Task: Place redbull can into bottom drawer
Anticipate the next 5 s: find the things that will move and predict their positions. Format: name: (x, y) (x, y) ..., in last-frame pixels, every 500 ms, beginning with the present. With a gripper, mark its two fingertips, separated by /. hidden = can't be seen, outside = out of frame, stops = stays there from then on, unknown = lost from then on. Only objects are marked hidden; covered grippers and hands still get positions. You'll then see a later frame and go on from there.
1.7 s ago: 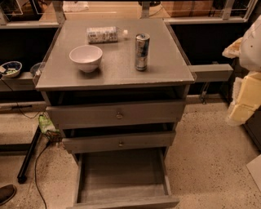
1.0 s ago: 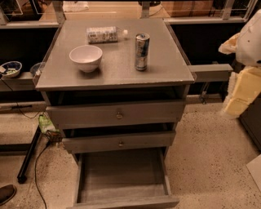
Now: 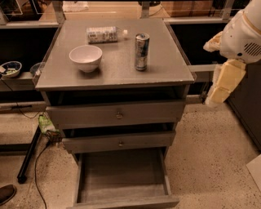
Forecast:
white gripper with yellow fingers: (210, 103)/(205, 47) (206, 99)/(200, 45) (198, 92)/(194, 43) (188, 84)/(189, 39) (178, 76)/(183, 36) (167, 73)/(172, 35) (155, 70)/(158, 34) (148, 67)/(149, 33) (148, 66)/(148, 31) (149, 65)/(148, 28) (149, 66)/(147, 28)

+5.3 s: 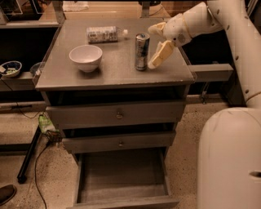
Red Bull can: (142, 52) (142, 52) (141, 52) (141, 52) (141, 52) (140, 53) (140, 53) (140, 54) (142, 49) (146, 38) (155, 31)
white gripper with yellow fingers: (151, 66)/(149, 30) (152, 67)/(149, 33) (149, 68)/(148, 34) (146, 69)/(146, 35) (142, 70)/(144, 36) (137, 66)/(139, 40) (135, 60)/(137, 44) (135, 61)/(137, 44) (137, 57)/(138, 40) (141, 47)/(143, 28) (148, 41)/(151, 20)

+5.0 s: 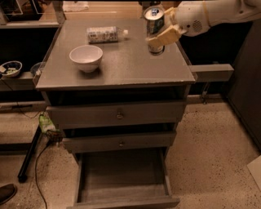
Red Bull can: (155, 31) (160, 39) (160, 56) (157, 72) (156, 73) (156, 79) (155, 89) (156, 94) (154, 104) (150, 117) (148, 131)
white gripper with yellow fingers: (148, 41)/(151, 20) (152, 51)/(155, 28) (151, 68)/(155, 45) (150, 83)/(153, 63) (148, 84)/(152, 64) (148, 89)/(152, 69) (147, 98)/(152, 79) (148, 103)/(153, 84) (146, 113)/(151, 95) (143, 124)/(148, 109) (141, 137)/(146, 123)

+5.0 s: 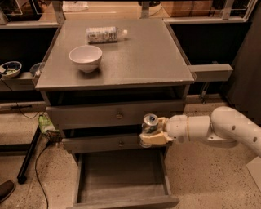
Red Bull can: (148, 131) (148, 139) (146, 141) (144, 140) (143, 139) (141, 142) (137, 151) (136, 152) (134, 154) (131, 156) (128, 162)
white gripper with yellow fingers: (141, 137)/(146, 123) (140, 145)/(145, 132) (139, 147)/(144, 134) (137, 145)/(142, 133) (136, 144)/(141, 132) (135, 147)/(140, 135) (131, 157)/(135, 145) (130, 157)/(134, 146) (128, 159)/(132, 147) (125, 161)/(129, 150) (122, 167)/(126, 156)

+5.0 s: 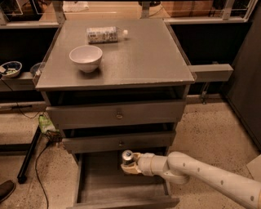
Red Bull can: (128, 162) (126, 164) (126, 164) (126, 164) (126, 165) (125, 169) (125, 169) (126, 170) (126, 171) (125, 174) (124, 177)
white gripper with yellow fingers: (122, 167)/(126, 156) (121, 168)/(125, 158) (121, 169)/(125, 159) (121, 168)/(125, 159) (121, 169)/(125, 159) (120, 172)/(124, 164) (120, 172)/(124, 164) (121, 173)/(125, 165) (120, 175)/(124, 167) (119, 178)/(124, 169) (119, 180)/(123, 172)

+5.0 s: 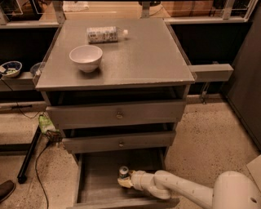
Red Bull can: (124, 177) (123, 178) (122, 179) (121, 179) (121, 179) (122, 179) (122, 178) (122, 176) (122, 172) stops
white gripper with yellow fingers: (119, 180)/(123, 172) (117, 182)/(122, 173) (117, 182)/(121, 174) (115, 182)/(121, 174) (115, 181)/(122, 173) (116, 180)/(123, 173) (116, 180)/(122, 173) (116, 177)/(123, 170) (116, 174)/(124, 167) stops

